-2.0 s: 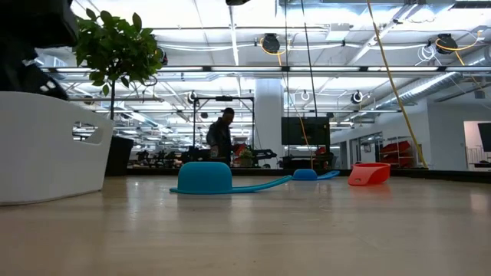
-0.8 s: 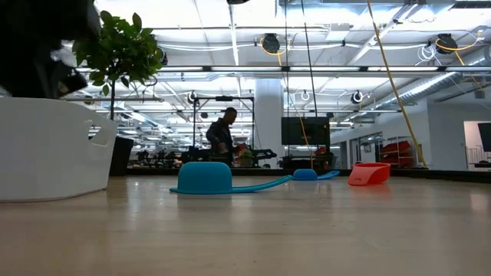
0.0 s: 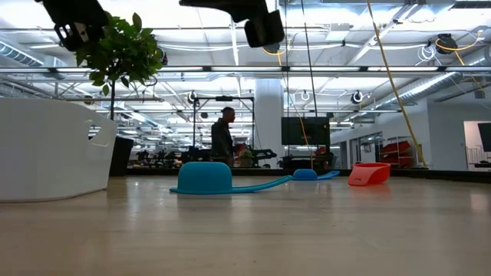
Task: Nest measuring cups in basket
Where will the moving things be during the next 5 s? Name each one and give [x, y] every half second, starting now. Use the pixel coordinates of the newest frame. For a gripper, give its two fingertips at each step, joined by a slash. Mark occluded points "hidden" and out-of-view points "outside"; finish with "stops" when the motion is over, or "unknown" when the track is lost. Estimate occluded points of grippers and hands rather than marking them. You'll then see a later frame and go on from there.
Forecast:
teal measuring cup: [215, 180] [215, 180] [215, 180] [215, 180] [215, 180] [215, 180] [215, 180] [214, 177] [213, 144] [210, 92] [209, 61]
robot's left gripper: [104, 22]/[103, 20] [127, 37]/[126, 34] [145, 48]/[145, 46] [148, 51]/[149, 49] [121, 58]/[121, 55] [80, 38]/[79, 33] [55, 15]/[53, 9] [82, 33]/[81, 29] [85, 62]/[85, 59] [110, 25]/[110, 22] [130, 21]/[131, 18]
robot's right gripper: outside outside/[238, 36] [281, 63]/[293, 94] [276, 72]/[290, 100] [266, 100]/[286, 121] [274, 148]/[299, 170] [273, 170]/[298, 192] [278, 180]/[293, 192] [266, 173]/[266, 174] [242, 97]/[242, 97] [251, 40]/[251, 40]

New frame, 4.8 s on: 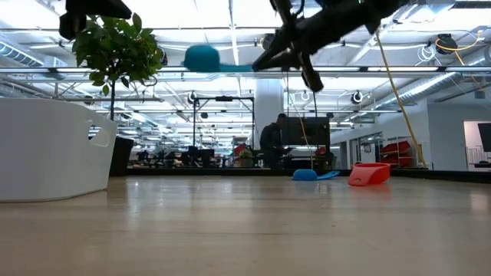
robot's left gripper: [132, 17]/[132, 15] [131, 15]/[132, 12] [137, 7]/[138, 4] outside outside outside outside outside outside outside outside
robot's right gripper: [252, 68]/[252, 68] outside outside outside outside outside outside outside outside outside outside

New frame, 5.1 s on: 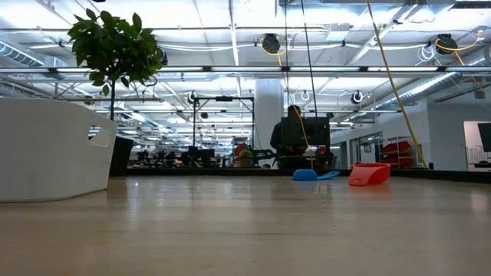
teal measuring cup: hidden hidden hidden hidden hidden hidden hidden hidden [134, 1] [107, 13] [36, 41]

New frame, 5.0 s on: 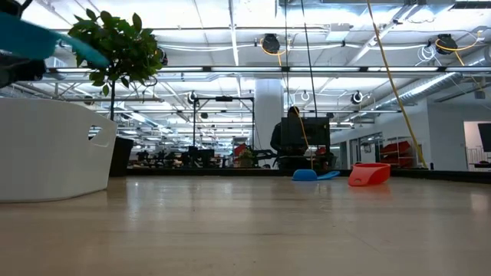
teal measuring cup: [36, 41] [27, 64] [43, 53] [34, 59] [12, 75] [16, 82] [14, 94] hidden hidden hidden hidden

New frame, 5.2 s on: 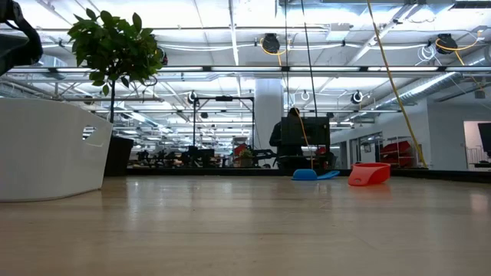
robot's left gripper: outside outside outside [30, 41]/[36, 22] [19, 44]/[23, 25] outside outside outside outside [27, 130]/[27, 129] [49, 83]/[49, 82]
robot's right gripper: outside outside outside outside outside outside [135, 5]/[135, 6] outside/[127, 0] outside outside [175, 3]/[175, 3]

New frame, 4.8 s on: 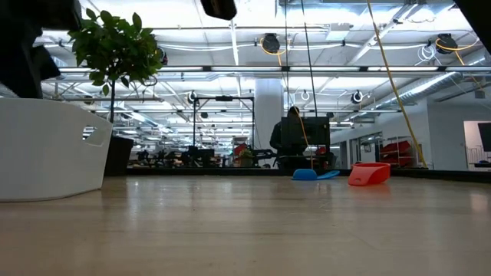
robot's left gripper: [36, 105]/[34, 104] [63, 81]/[62, 80] [93, 63]/[93, 61] [126, 83]/[126, 83] [132, 90]/[133, 89] [144, 94]/[146, 92] [159, 94]/[161, 92] [154, 79]/[155, 76] [131, 72]/[131, 68] [129, 75]/[129, 72] [148, 86]/[148, 83]
robot's right gripper: outside [249, 35]/[249, 36] [294, 44]/[294, 45] [352, 93]/[368, 103] [372, 149]/[407, 168] [366, 174]/[396, 190] [346, 182]/[370, 197] [344, 184]/[356, 191] [358, 180]/[368, 185] [370, 185]/[381, 188] [345, 137]/[354, 143]

